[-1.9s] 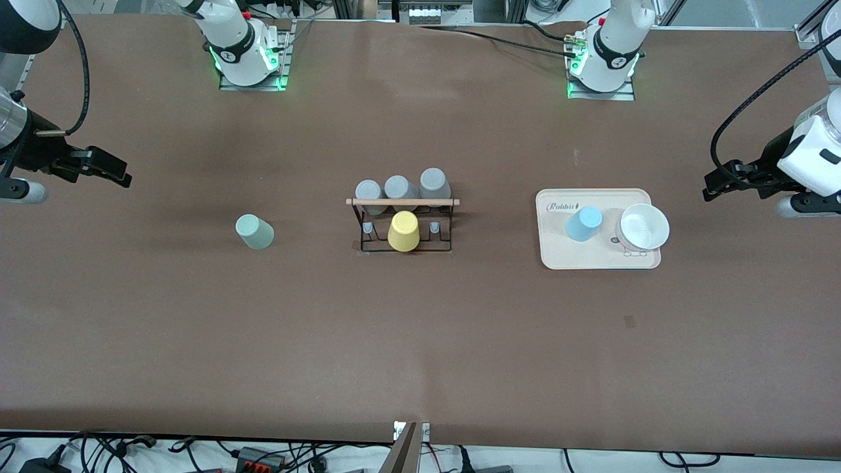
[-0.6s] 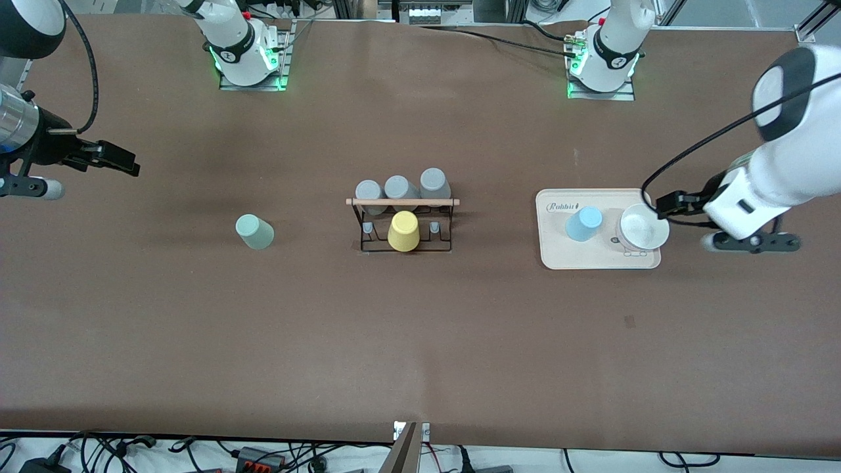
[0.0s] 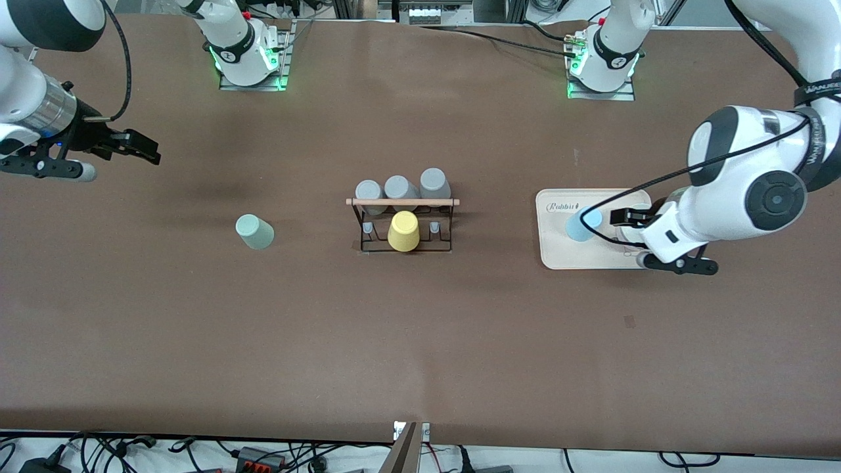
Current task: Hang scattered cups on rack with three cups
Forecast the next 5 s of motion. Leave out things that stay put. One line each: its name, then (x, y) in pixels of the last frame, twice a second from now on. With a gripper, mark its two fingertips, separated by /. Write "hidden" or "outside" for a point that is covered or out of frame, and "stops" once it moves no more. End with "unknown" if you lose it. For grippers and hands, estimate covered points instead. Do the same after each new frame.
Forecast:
light blue cup: (583, 223) (583, 223) (583, 223) (583, 223) (583, 223) (586, 226) (591, 231) (551, 244) (484, 242) (452, 235) (438, 232)
robot's left gripper: (615, 221)/(658, 226) (589, 219)/(627, 225) (576, 216)/(611, 222) (576, 214)/(611, 219) (571, 217)/(605, 222) (574, 217)/(598, 221) (582, 221)/(607, 225) (552, 233)/(581, 242) (479, 226)/(506, 239) (431, 208)/(457, 222) (430, 210)/(455, 223)
robot's right gripper: (113, 156)/(157, 160) (128, 148)/(171, 152) (139, 148)/(181, 150) (141, 149)/(183, 149) (144, 148)/(185, 148) (145, 148)/(186, 148) (145, 149)/(187, 149) (184, 182)/(224, 178) (216, 219)/(251, 208) (226, 230)/(260, 217) (231, 236)/(264, 224)

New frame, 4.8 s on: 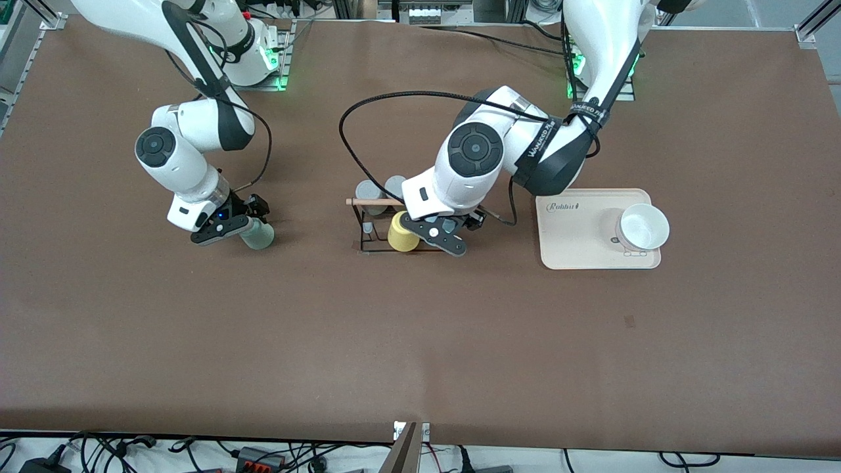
pale green cup: (255, 231) (254, 232) (253, 232) (251, 232) (244, 229) (274, 226) (319, 222) (354, 219) stops
robot's left gripper: (430, 209)/(456, 223) (427, 208)/(452, 222) (426, 212)/(449, 226) (427, 216)/(451, 230) (429, 225)/(465, 244) (516, 245)/(562, 257) (636, 254)/(686, 254) (702, 232)/(754, 231) (699, 207)/(750, 206) (702, 200)/(753, 198) (708, 193)/(760, 191)
robot's right gripper: (229, 234)/(263, 222) (232, 237)/(264, 224) (234, 236)/(263, 225) (238, 237)/(261, 228) (231, 234)/(255, 226) (238, 216)/(265, 211) (300, 207)/(328, 208) (336, 212)/(364, 215) stops

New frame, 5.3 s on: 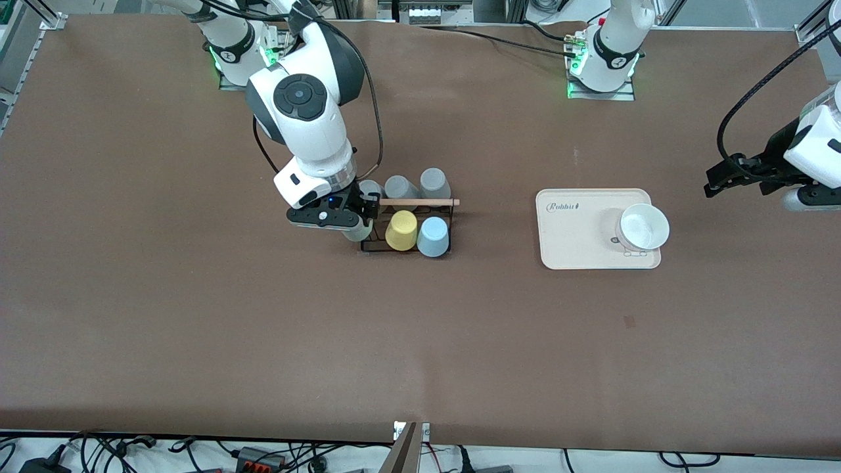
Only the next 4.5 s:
pale green cup: (355, 223) (361, 225) (364, 227) (367, 230) (369, 233) stops
robot's right gripper: (337, 220)/(365, 223) (344, 221)/(372, 223) (348, 225)/(375, 227) (353, 225)/(380, 228) (349, 225)/(383, 229) (340, 229)/(379, 234) (280, 223)/(323, 231) (126, 192)/(176, 194) (19, 166)/(72, 174) (48, 173)/(100, 178)

